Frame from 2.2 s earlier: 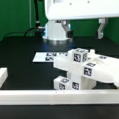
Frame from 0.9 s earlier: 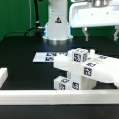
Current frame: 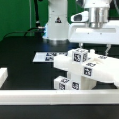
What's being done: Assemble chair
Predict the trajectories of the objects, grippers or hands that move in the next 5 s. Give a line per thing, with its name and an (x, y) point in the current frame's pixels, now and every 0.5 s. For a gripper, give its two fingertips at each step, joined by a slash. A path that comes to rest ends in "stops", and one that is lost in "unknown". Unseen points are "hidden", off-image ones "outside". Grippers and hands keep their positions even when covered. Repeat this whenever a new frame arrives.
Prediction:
white cube nut with tags: hidden hidden hidden hidden hidden (89, 41) (87, 37) (88, 36) (92, 43) (92, 44) (92, 46)
gripper: (86, 54)/(104, 55) (86, 58)/(103, 59) (83, 62)/(99, 64) (87, 63)/(95, 64) (88, 57)/(96, 58) (87, 41)/(96, 41) (81, 34)/(91, 34) (81, 36)/(90, 36) (87, 43)/(97, 43) (87, 46)/(97, 46) (89, 47)/(99, 46)

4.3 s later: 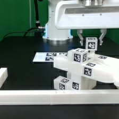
white cube nut with tags: (92, 44) (92, 45) (93, 47) (93, 48) (93, 48) (92, 48) stops
gripper: (86, 45)/(96, 45) (89, 47)/(99, 46) (88, 48)/(98, 48) (88, 49)/(98, 49) (88, 49)/(98, 49) (88, 49)/(98, 49) (90, 49)/(97, 50) (87, 49)/(101, 50) (83, 49)/(104, 50) (81, 49)/(104, 49) (82, 50)/(99, 49)

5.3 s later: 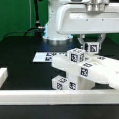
white cube nut with tags: (92, 48) (92, 48) (91, 48) (92, 48) (92, 48) (92, 48) (92, 48) (93, 48) (93, 48) (94, 49) (96, 49)
white chair assembly: (86, 71) (86, 71) (86, 71) (86, 71) (86, 71) (86, 71) (86, 71) (86, 71) (86, 71) (87, 70) (88, 70)
gripper: (87, 50)/(95, 49) (87, 50)/(96, 50) (89, 49)/(97, 50) (91, 49)/(96, 50) (88, 49)/(103, 50) (83, 49)/(106, 50) (80, 49)/(103, 48) (86, 49)/(96, 48) (87, 49)/(97, 48) (90, 48)/(99, 49) (87, 48)/(105, 48)

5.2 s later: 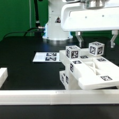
gripper: (86, 47)/(108, 47) (84, 47)/(108, 46) (83, 44)/(107, 43) (85, 44)/(108, 42) (86, 47)/(105, 44) (87, 49)/(103, 47) (90, 49)/(99, 47) (92, 48)/(102, 48) (94, 48)/(103, 49) (91, 47)/(106, 50) (87, 48)/(110, 49)

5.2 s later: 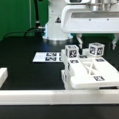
gripper: (86, 48)/(109, 49) (85, 50)/(105, 47) (90, 49)/(100, 48) (91, 49)/(101, 49) (93, 48)/(103, 49) (95, 48)/(103, 50) (88, 48)/(111, 49) (88, 49)/(111, 48) (89, 51)/(105, 49) (93, 51)/(101, 50) (93, 50)/(102, 50)

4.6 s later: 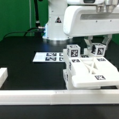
white cube nut with tags: (98, 50) (98, 50) (97, 50) (98, 50) (99, 50) (99, 50) (100, 50) (100, 50) (100, 50) (101, 50) (102, 50)
white chair assembly: (89, 69) (89, 69) (89, 69) (89, 68) (89, 68) (90, 68) (90, 68) (90, 68) (91, 67) (91, 67) (89, 67)
gripper: (93, 51)/(101, 50) (93, 50)/(103, 50) (93, 50)/(103, 51) (96, 50)/(103, 51) (93, 49)/(109, 52) (89, 49)/(111, 51) (89, 50)/(112, 50) (92, 50)/(108, 49) (95, 50)/(105, 50) (97, 50)/(106, 50) (99, 49)/(106, 50)

